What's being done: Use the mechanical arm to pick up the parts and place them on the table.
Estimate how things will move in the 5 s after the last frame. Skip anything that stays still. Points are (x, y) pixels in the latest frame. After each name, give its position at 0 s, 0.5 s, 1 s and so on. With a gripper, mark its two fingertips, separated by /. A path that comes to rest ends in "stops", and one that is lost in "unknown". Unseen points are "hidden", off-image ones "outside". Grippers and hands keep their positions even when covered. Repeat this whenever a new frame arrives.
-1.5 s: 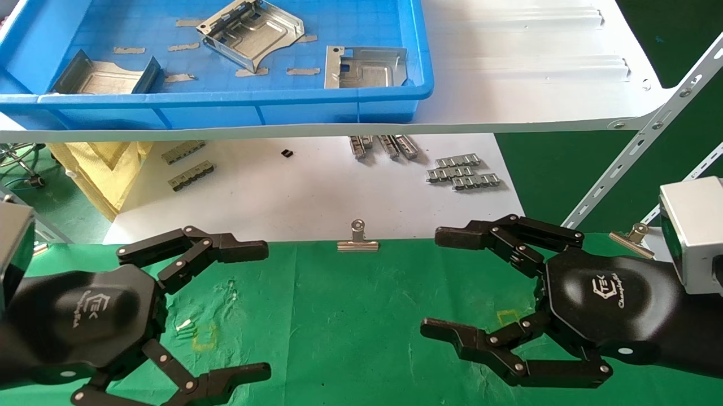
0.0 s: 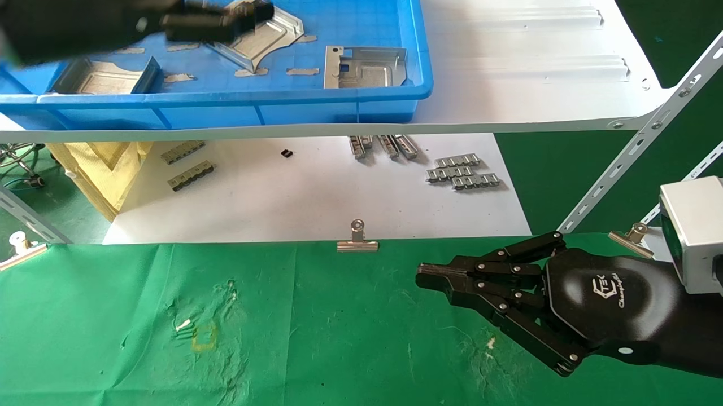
silver stamped metal bracket: (252, 33) (252, 33) (253, 33) (253, 34) (267, 7) (302, 63) (260, 277) (239, 298) (219, 319) (202, 335) (202, 335)
robot's left gripper: outside outside (254, 13)/outside (246, 9)/outside outside (288, 8)/outside (259, 210)/(259, 200) (215, 293)/(217, 285) (215, 298)/(216, 288) (245, 266)/(242, 243) (251, 268)/(243, 225)
robot's right gripper: (418, 277)/(418, 272) (418, 277)/(418, 272) (418, 277)/(418, 272) (418, 277)/(418, 272) (418, 277)/(418, 272) (417, 281)/(419, 268) (420, 300)/(424, 252) (429, 325)/(436, 235) (435, 335)/(442, 230) stops

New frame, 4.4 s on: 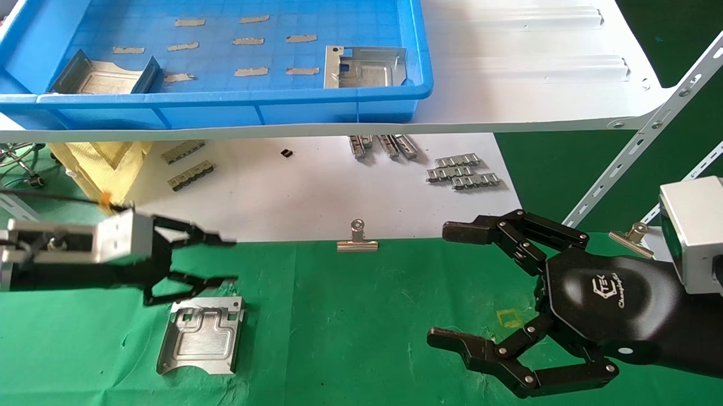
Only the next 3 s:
robot's left gripper: (239, 272)/(238, 253) (251, 266)/(243, 227) (257, 274)/(247, 221) (266, 279)/(255, 219) (269, 293)/(259, 223) (268, 332)/(262, 243) (267, 367)/(265, 262)

